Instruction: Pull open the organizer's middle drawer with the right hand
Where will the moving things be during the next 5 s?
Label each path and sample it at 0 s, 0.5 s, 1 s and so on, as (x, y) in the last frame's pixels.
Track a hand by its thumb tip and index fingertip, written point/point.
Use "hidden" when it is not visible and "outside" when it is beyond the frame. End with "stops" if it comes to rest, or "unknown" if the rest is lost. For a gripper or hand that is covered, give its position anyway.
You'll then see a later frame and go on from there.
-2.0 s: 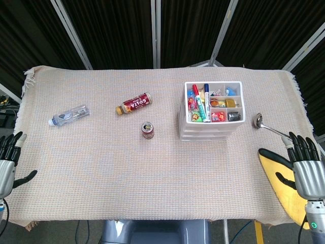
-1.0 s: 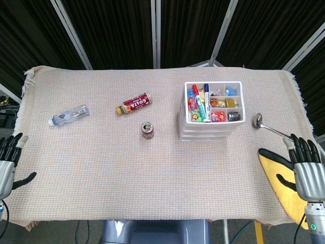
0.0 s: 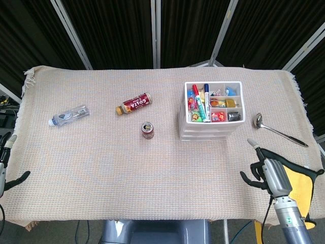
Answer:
right robot hand: (241, 172)/(248, 140) (213, 166)/(220, 137) (202, 163)/(210, 136) (196, 161)/(203, 135) (194, 157)/(202, 133) (194, 151)/(201, 130) (194, 147)/(200, 130) (194, 149)/(199, 133) (196, 149)/(201, 132) (199, 148)/(206, 130) (198, 147)/(205, 130)

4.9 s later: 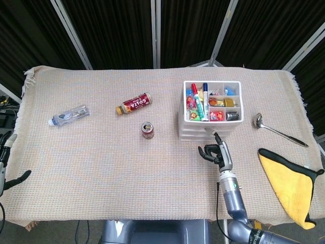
clear plastic drawer: (207, 130) (207, 132) (206, 133) (207, 134) (207, 135) (207, 135) (207, 135) (207, 135) (207, 135) (208, 137) (209, 141)
white pompom with black loop: hidden hidden hidden (210, 132) (210, 132) (210, 132) (210, 132) (210, 132) (210, 132) (210, 135) (211, 141)
right robot hand: (199, 146)/(205, 129) (194, 147)/(202, 132) (195, 153)/(203, 137) (197, 158)/(206, 143) (201, 163)/(211, 144) (204, 170)/(215, 144) (216, 165)/(222, 143) (220, 155)/(223, 134) (217, 153)/(222, 135) (218, 152)/(223, 141) (220, 158)/(225, 147)

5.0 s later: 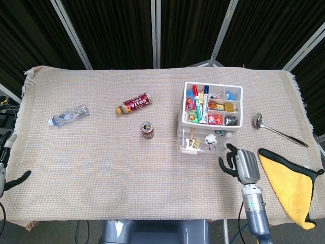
white pompom with black loop: (211, 141) (210, 146) (210, 148) (210, 148) (210, 148) (210, 148) (209, 148) (207, 148) (205, 147) (206, 146) (218, 141)
left robot hand: (30, 171)/(16, 135) (30, 171)/(16, 135) (30, 171)/(15, 135) (29, 171)/(13, 135) (28, 171)/(12, 135) (27, 171)/(11, 135) stops
right robot hand: (220, 158)/(225, 147) (219, 165)/(224, 154) (216, 171)/(221, 152) (213, 175)/(219, 147) (213, 165)/(219, 139) (212, 153)/(216, 131) (211, 153)/(214, 132) (209, 153)/(211, 135) (206, 151)/(208, 137) (206, 149)/(208, 138) (219, 144)/(220, 132)

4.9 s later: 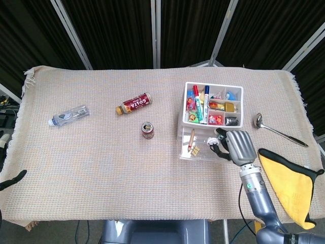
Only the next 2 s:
white pompom with black loop: (213, 142) (253, 134) (281, 142) (248, 165) (251, 164)
left robot hand: (26, 170)/(9, 134) (27, 171)/(10, 135) (29, 171)/(14, 135) (32, 170)/(17, 134) (35, 169)/(22, 134)
right robot hand: (213, 145)/(215, 133) (253, 137)/(254, 127) (281, 145)/(285, 133) (284, 164)/(288, 128) (280, 166)/(293, 129)

